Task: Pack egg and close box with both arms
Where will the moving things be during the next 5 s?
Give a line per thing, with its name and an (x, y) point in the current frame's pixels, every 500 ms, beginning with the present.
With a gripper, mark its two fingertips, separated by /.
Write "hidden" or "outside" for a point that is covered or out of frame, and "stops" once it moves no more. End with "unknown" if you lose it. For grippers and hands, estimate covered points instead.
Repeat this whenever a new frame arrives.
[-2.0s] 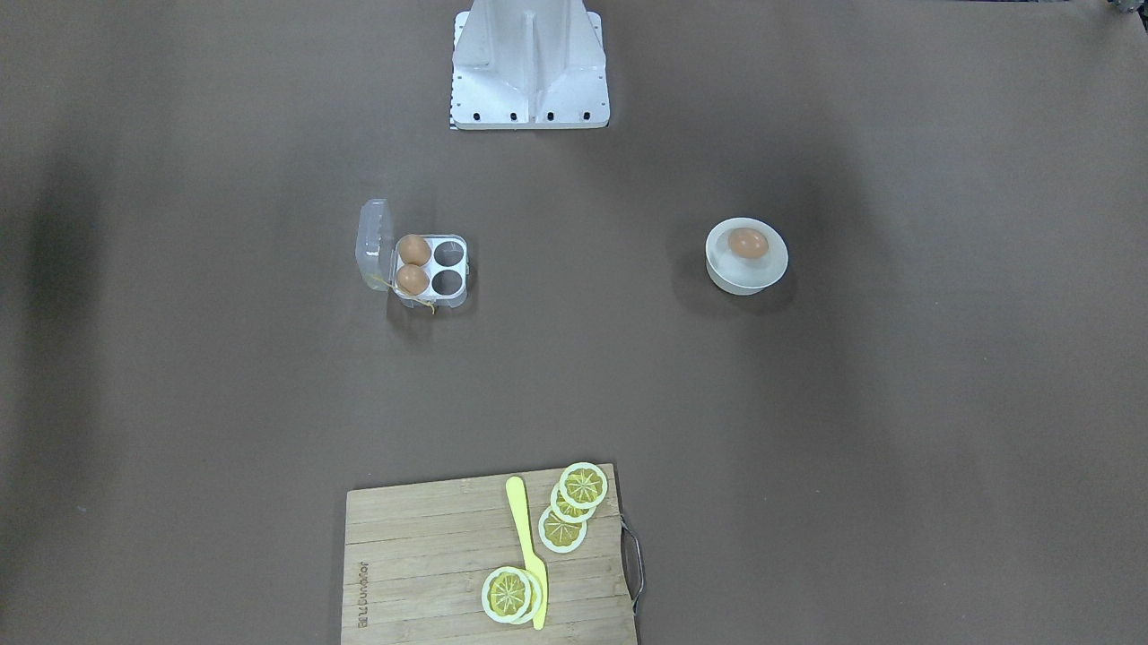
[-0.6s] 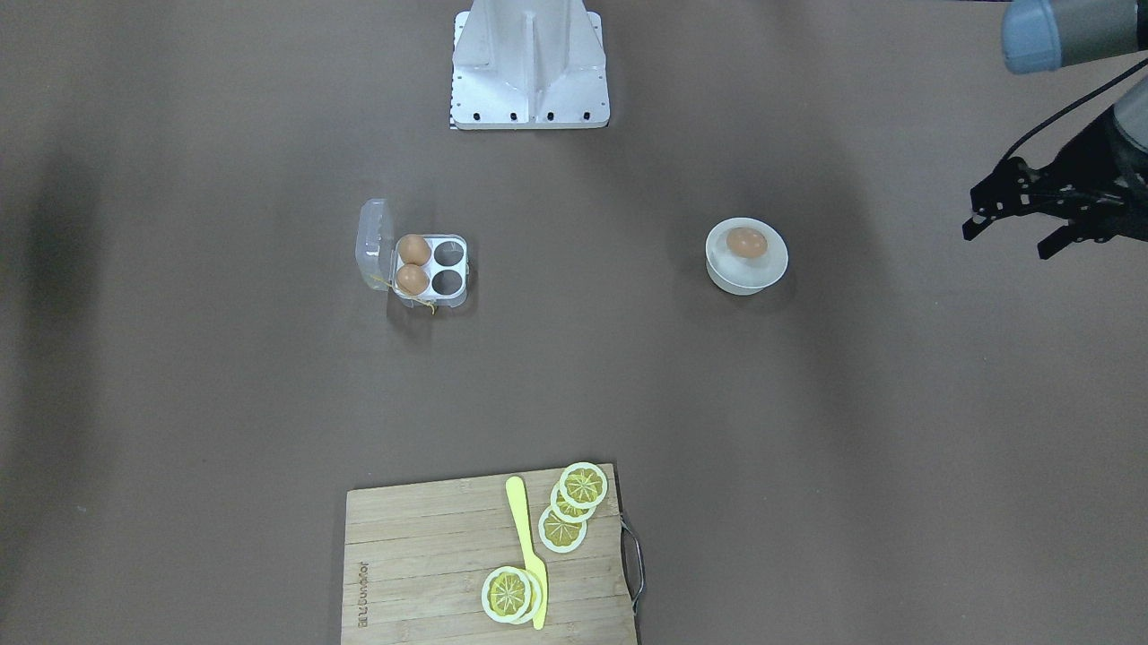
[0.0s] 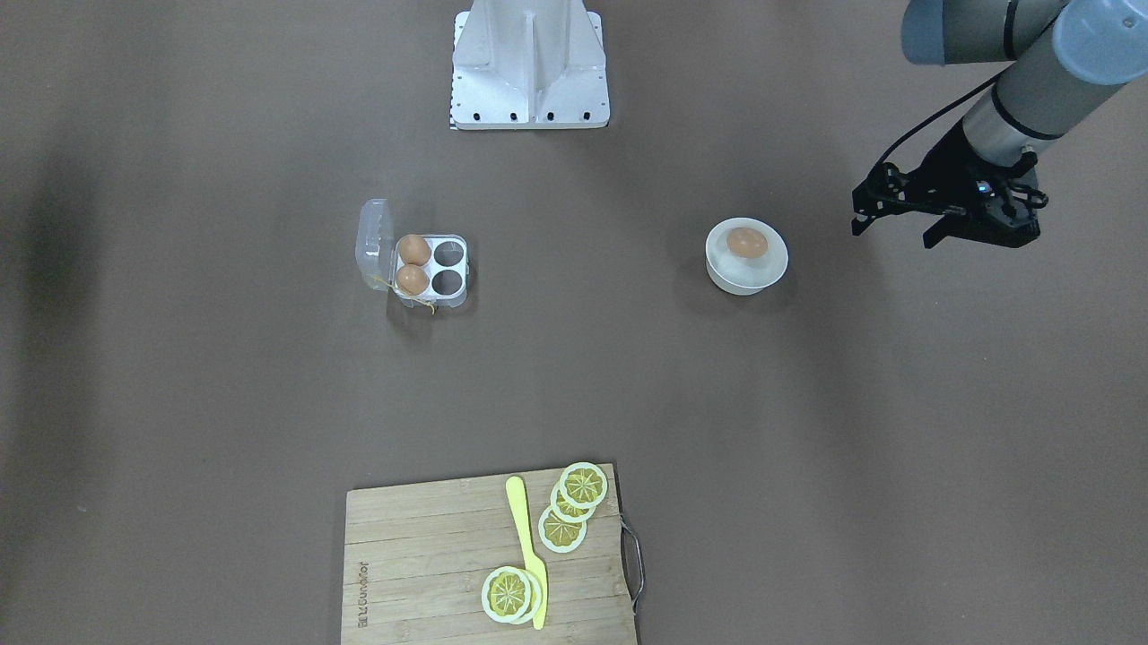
robot's left gripper: (928, 241)/(862, 229) (841, 236)/(779, 229) (799, 229)/(741, 225) (786, 233)/(731, 227) (777, 236)/(726, 230) (778, 250)/(728, 243) (775, 253)/(726, 245) (765, 246)/(717, 238) stops

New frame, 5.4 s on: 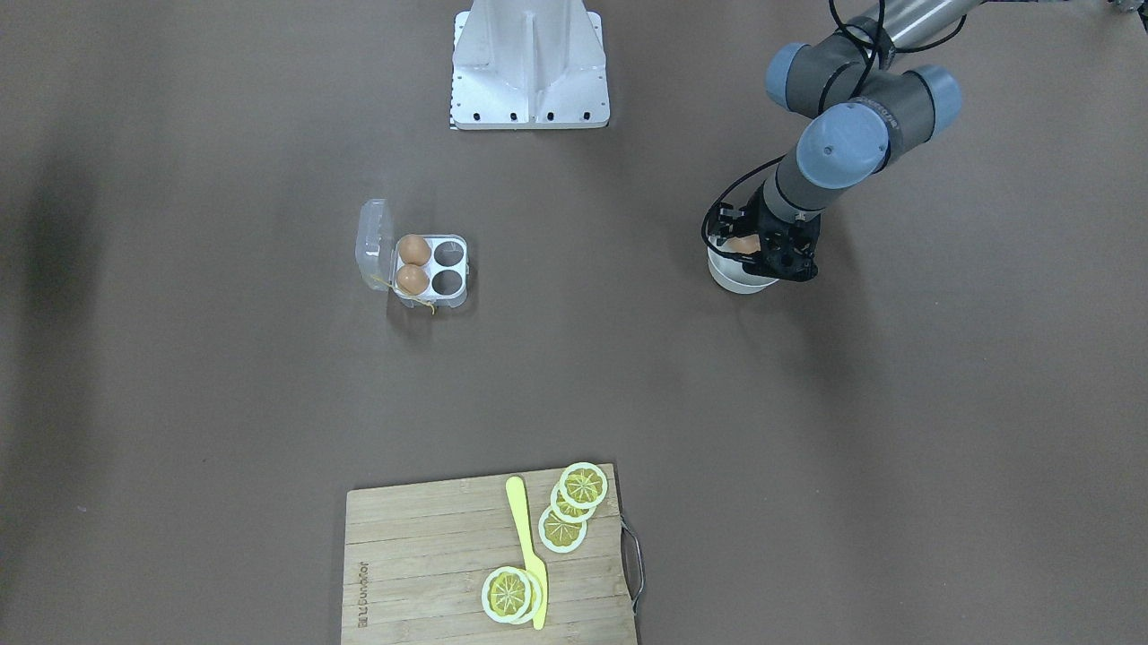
brown egg: (746, 242) (746, 242) (746, 242) (746, 242) (746, 242) (741, 244) (735, 247) (721, 250) (677, 253) (605, 254) (537, 255)
robot's left gripper: (766, 247)/(719, 240) (763, 245)/(717, 238) (761, 244)/(720, 238) (765, 245)/(721, 238) (762, 246)/(724, 240) (763, 246)/(725, 239) (764, 248)/(724, 240) (732, 261)/(689, 251) (670, 277)/(629, 266) (608, 272)/(565, 260) (540, 268)/(496, 256)

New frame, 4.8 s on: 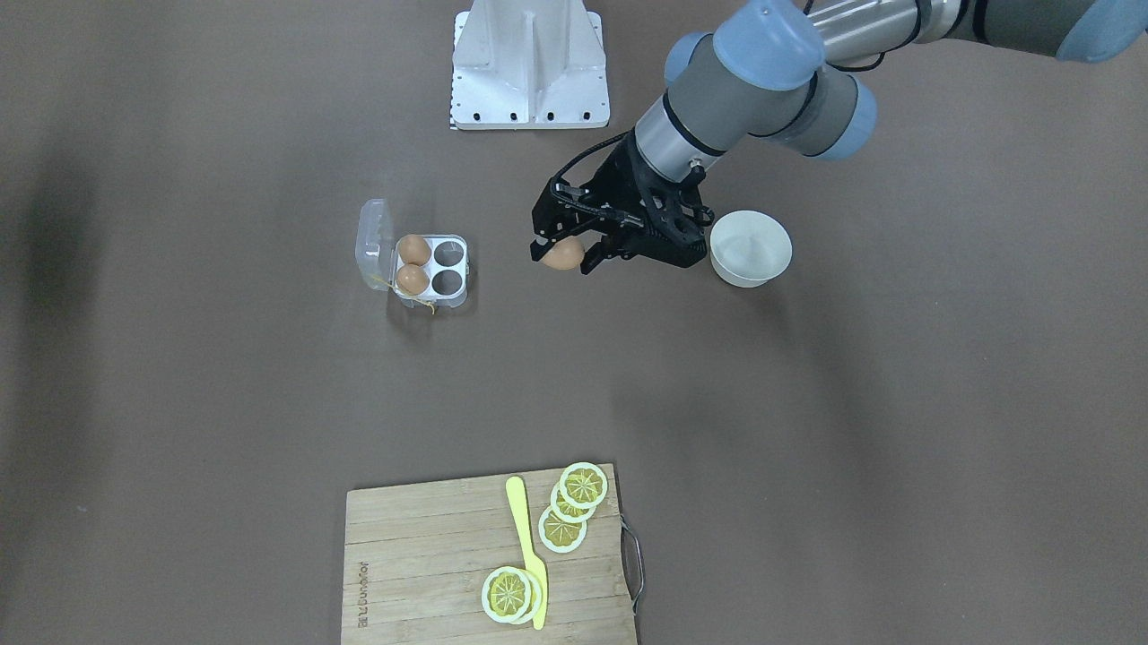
brown egg: (563, 254) (501, 256) (470, 260) (462, 267) (453, 274) (447, 267) (441, 261) (442, 268) (446, 279) stops
robot's left gripper: (569, 268)/(526, 256) (508, 269)/(466, 259) (484, 273)/(443, 265) (474, 284)/(433, 278) (470, 287)/(430, 282) (466, 286)/(426, 280) (458, 275)/(417, 269) (452, 269)/(412, 263) (463, 265)/(404, 255) (473, 262)/(413, 248) (548, 276)/(489, 261)

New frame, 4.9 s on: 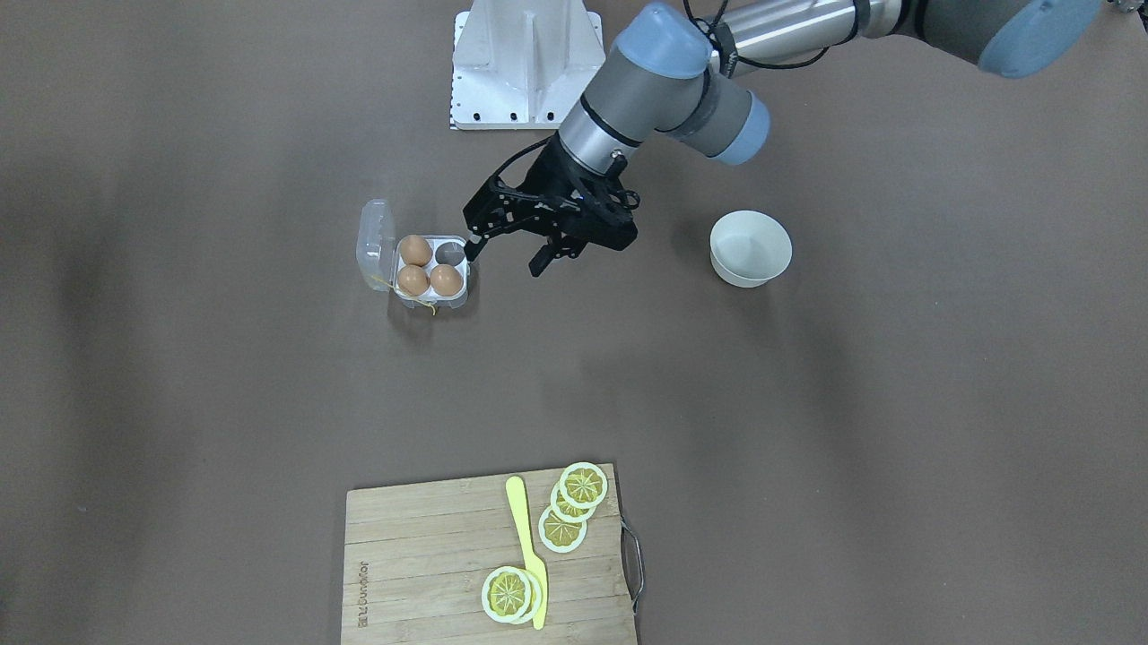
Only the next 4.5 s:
robot's left gripper: (530, 274)/(470, 258) (696, 293)/(638, 276) (905, 309)/(844, 285) (1006, 308)/(941, 279) (1018, 308)/(952, 279) (1019, 308)/(953, 279) (1036, 306)/(970, 276) (1081, 311)/(1013, 283) outside/(1112, 281) outside
robot's right gripper: outside (52, 260)/outside (189, 248)/(142, 277) (281, 232)/(249, 259) (338, 217)/(311, 244) (375, 215)/(349, 243) (396, 216)/(369, 247) (378, 227)/(327, 277) (230, 287)/(153, 333) (18, 347)/outside

